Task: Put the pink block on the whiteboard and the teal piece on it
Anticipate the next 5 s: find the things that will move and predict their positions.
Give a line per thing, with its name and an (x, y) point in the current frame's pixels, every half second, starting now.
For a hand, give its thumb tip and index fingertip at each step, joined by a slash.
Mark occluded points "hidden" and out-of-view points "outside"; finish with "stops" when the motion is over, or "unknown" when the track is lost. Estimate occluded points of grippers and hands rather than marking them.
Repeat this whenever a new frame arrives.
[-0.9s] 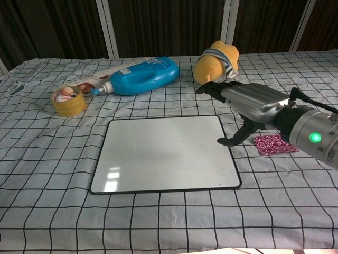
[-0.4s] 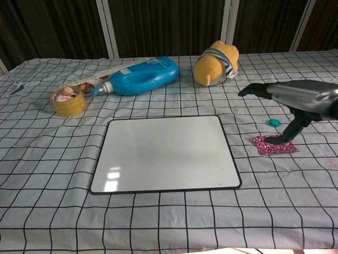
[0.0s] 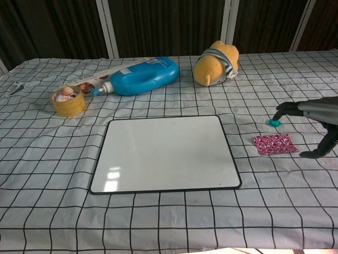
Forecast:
pink patterned block: (275, 144) (275, 144) (276, 145) (261, 130) (190, 146) (176, 149) stops
round teal piece: (274, 123) (274, 123) (274, 123) (274, 123) (274, 123) (274, 123) (274, 123) (274, 123) (272, 122) (253, 120) (207, 135)
five-fingered robot hand: (301, 155)/(274, 120) (293, 158)/(271, 132) (291, 156)/(277, 136) (274, 141)/(264, 121) (201, 157)/(192, 136) (224, 139)/(211, 113) (265, 126)/(255, 106) (277, 129)/(272, 116) (273, 128)/(270, 118) (253, 126)/(251, 115) (207, 142)/(205, 130)

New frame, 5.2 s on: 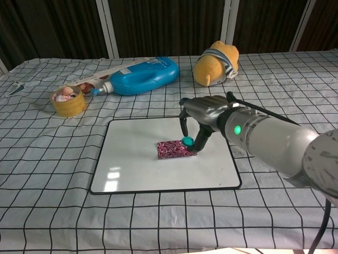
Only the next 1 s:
round teal piece: (188, 142) (184, 147) (184, 147)
five-fingered robot hand: (188, 149)/(186, 135) (184, 156)/(170, 120) (292, 136)/(264, 76)

